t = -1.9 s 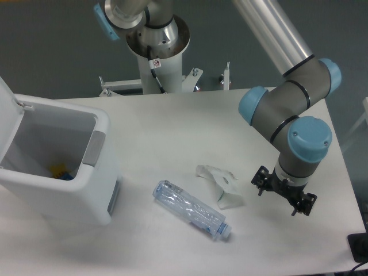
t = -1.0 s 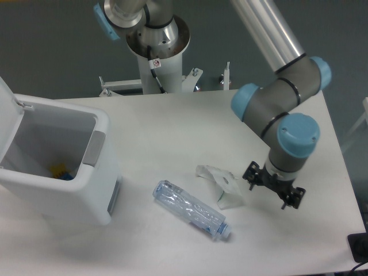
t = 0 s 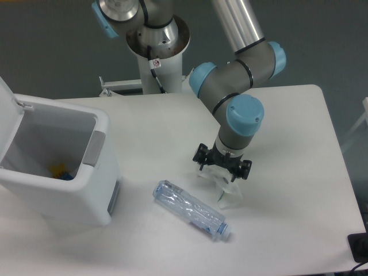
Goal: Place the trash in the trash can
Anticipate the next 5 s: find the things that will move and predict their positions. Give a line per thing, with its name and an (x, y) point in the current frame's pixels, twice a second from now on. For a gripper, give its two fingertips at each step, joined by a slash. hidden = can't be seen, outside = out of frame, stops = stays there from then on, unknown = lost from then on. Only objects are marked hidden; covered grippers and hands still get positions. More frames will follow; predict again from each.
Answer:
crumpled white wrapper: (222, 185) (222, 185) (217, 182) (206, 185) (169, 178) (111, 161) (53, 144) (54, 153) (71, 170) stops
gripper: (231, 178)/(203, 167) (231, 182)/(201, 178) (219, 181)/(219, 181) (225, 181)/(225, 181) (192, 175)/(192, 175) (134, 147)/(134, 147) (65, 130)/(65, 130) (74, 146)/(34, 117) (135, 163)/(94, 141) (238, 200)/(203, 193) (253, 215)/(224, 219)

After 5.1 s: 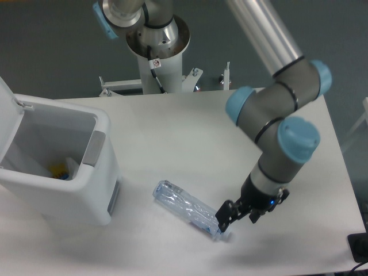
clear plastic bottle: (191, 210) (191, 210) (192, 210) (194, 209) (203, 213) (214, 218) (209, 216) (188, 207) (142, 186) (84, 160) (35, 138)
gripper: (253, 218)/(224, 225) (238, 221)/(211, 234) (220, 210)/(195, 225) (214, 217)/(198, 228) (218, 226)/(205, 234) (235, 236)/(221, 242) (230, 234)/(213, 235) (200, 228)/(179, 220) (147, 206)/(123, 192) (39, 170)/(15, 151) (32, 154)/(7, 131)

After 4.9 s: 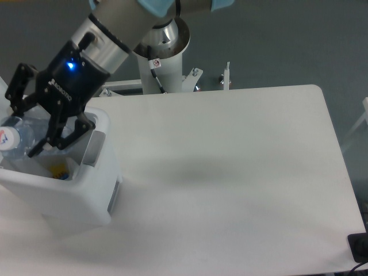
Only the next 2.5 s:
clear plastic bottle: (33, 136) (49, 152) (45, 166) stops
gripper: (29, 151)/(5, 129) (49, 161)/(13, 127) (114, 173)/(72, 143) (212, 197)/(172, 176) (270, 216)/(235, 205) (285, 211)/(248, 205)

